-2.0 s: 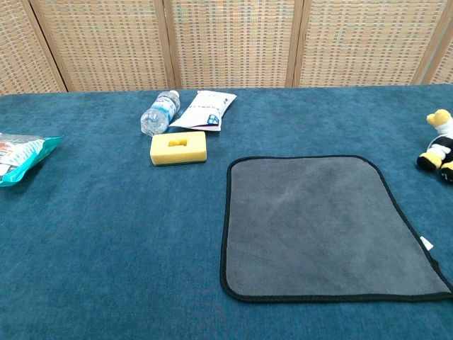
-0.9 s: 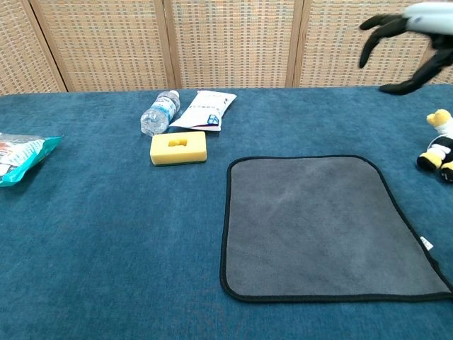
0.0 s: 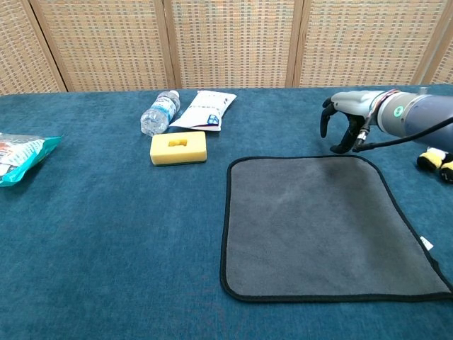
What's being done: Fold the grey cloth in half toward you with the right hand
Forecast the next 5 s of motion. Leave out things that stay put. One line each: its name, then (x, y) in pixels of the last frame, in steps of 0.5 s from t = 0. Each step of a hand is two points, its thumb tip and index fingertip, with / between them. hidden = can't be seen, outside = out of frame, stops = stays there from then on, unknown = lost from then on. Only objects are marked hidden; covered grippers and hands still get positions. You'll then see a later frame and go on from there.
grey and green cloth: (321, 232) (321, 232) (321, 232) (321, 232) (321, 231) (322, 231) (323, 237) (325, 244) (327, 251) (328, 254) (328, 255)
five-fingered robot hand: (331, 149)/(323, 137) (329, 159)/(322, 147) (330, 167)/(323, 156) (326, 168)/(321, 154) (326, 167)/(322, 152) (330, 173)/(326, 158) (342, 190)/(339, 180) (362, 218)/(357, 208) (383, 247)/(373, 234) (392, 267)/(381, 253) (391, 279)/(379, 264)

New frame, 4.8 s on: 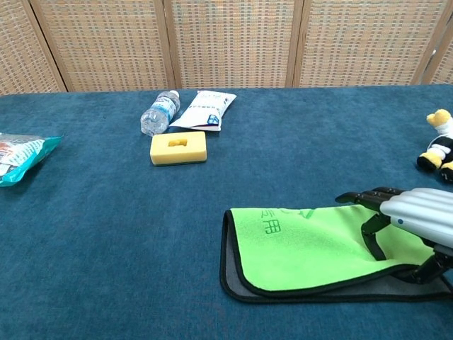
five-fingered robot hand: (394, 275)/(382, 260) (387, 285)/(376, 268) (390, 296)/(323, 214) (359, 267)/(293, 200) (321, 281)/(272, 235) (289, 293)/(256, 266) (290, 297)/(259, 273) (290, 300)/(261, 279) (287, 295)/(273, 286) (277, 295)/(270, 288) (267, 291)/(260, 282)

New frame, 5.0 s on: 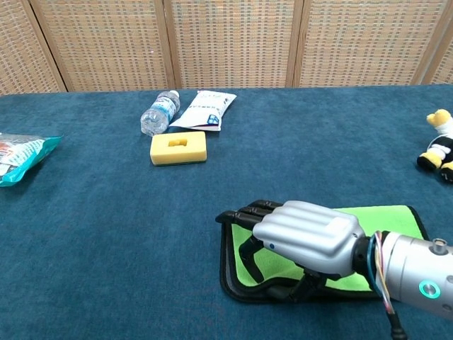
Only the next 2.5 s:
five-fingered robot hand: (267, 291)/(260, 282) (261, 297)/(250, 288) (256, 302)/(236, 287) (265, 303)/(211, 257) (310, 282)/(234, 214) (382, 225)/(308, 149)

